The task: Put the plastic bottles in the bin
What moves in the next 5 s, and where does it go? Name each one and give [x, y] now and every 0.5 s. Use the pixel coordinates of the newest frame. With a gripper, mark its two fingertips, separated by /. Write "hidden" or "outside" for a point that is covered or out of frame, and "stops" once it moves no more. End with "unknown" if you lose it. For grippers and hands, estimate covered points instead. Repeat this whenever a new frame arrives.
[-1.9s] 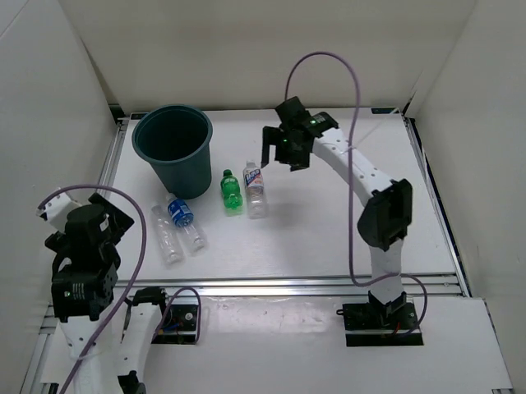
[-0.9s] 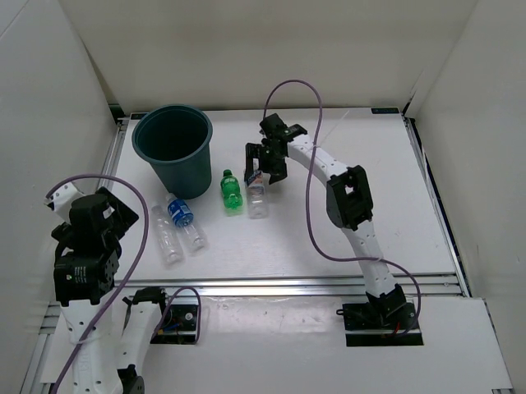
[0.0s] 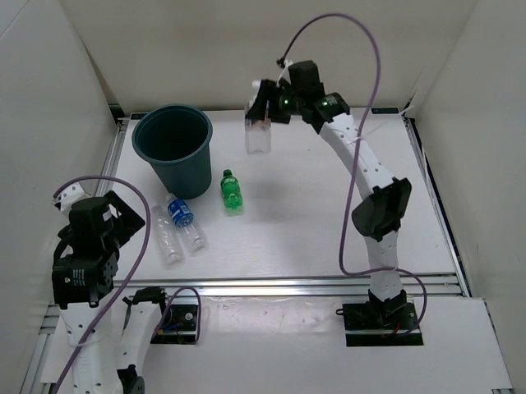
clear bottle with white label: [258, 118] [214, 75] [203, 83] [196, 90] hidden hidden hidden hidden hidden hidden hidden
green bottle: [231, 192] [231, 192] [231, 192] [231, 192] [231, 192] [231, 192] [231, 192] [231, 192] [226, 183] [214, 152] [202, 120]
robot's left gripper: [103, 237]/[131, 215] [103, 217]/[134, 198] [110, 217]/[139, 197] [112, 218]/[139, 196] [114, 222]/[139, 198] [113, 225]/[137, 201] [119, 227]/[141, 202] [122, 232]/[144, 207] [122, 235]/[145, 210] [121, 231]/[144, 207] [121, 229]/[146, 208]
robot's right gripper: [246, 118]/[261, 120] [206, 73]/[218, 71] [195, 82]/[206, 81] [189, 87]/[198, 88] [180, 102]/[193, 105] [215, 105]/[235, 110] [236, 173]/[258, 177] [223, 184]/[241, 189] [229, 190]/[241, 195] [226, 120]/[239, 123] [203, 91]/[214, 95]

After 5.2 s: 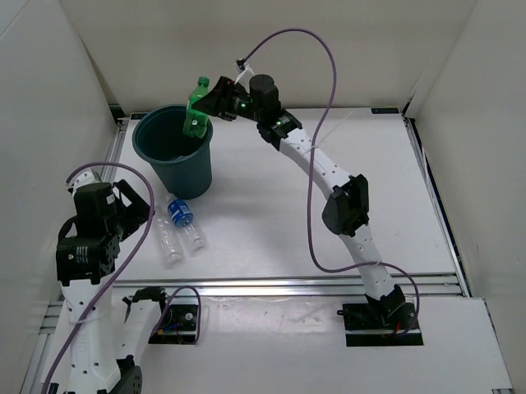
green bottle: [197, 108] [175, 138] [165, 151] [165, 151] [165, 151] [165, 151] [165, 151] [165, 151] hidden [164, 149] [164, 149]
clear unlabelled bottle: [166, 234] [166, 234] [166, 234] [165, 234] [158, 227] [137, 179] [120, 93] [156, 71] [174, 127] [176, 135] [176, 135]
robot's left gripper: [119, 227]/[146, 207] [127, 221]/[152, 201] [149, 228]/[170, 209] [154, 247]/[175, 229] [161, 248]/[172, 238] [132, 198]/[142, 185] [132, 115]/[144, 102] [162, 96]/[175, 86] [156, 161]/[179, 143] [161, 197]/[185, 179] [177, 226]/[199, 209]
robot's right gripper: [193, 106]/[204, 109] [188, 113]/[207, 113] [232, 71]/[255, 70] [242, 85]/[265, 86] [253, 83]/[276, 85] [251, 89]/[274, 90] [255, 96]/[277, 99] [283, 93]/[304, 98] [290, 91]/[311, 97] [288, 94]/[308, 101] [288, 94]/[308, 101]

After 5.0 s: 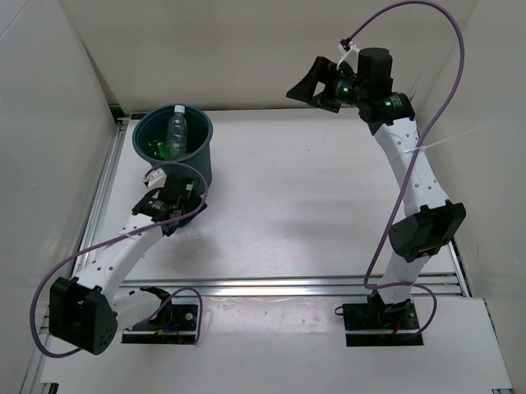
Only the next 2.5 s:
clear bottle with blue label: [184, 223] [184, 223] [160, 191] [131, 119] [172, 120] [159, 134]
robot's left gripper: [176, 224]/[199, 207] [174, 247]/[195, 232] [167, 225]/[182, 209] [138, 144]/[156, 126] [158, 134]/[182, 117] [109, 210]/[132, 186]
robot's right gripper: [288, 94]/[308, 101] [291, 96]/[311, 104] [291, 100]/[311, 108] [290, 100]/[309, 108] [300, 99]/[320, 107] [312, 100]/[334, 112]

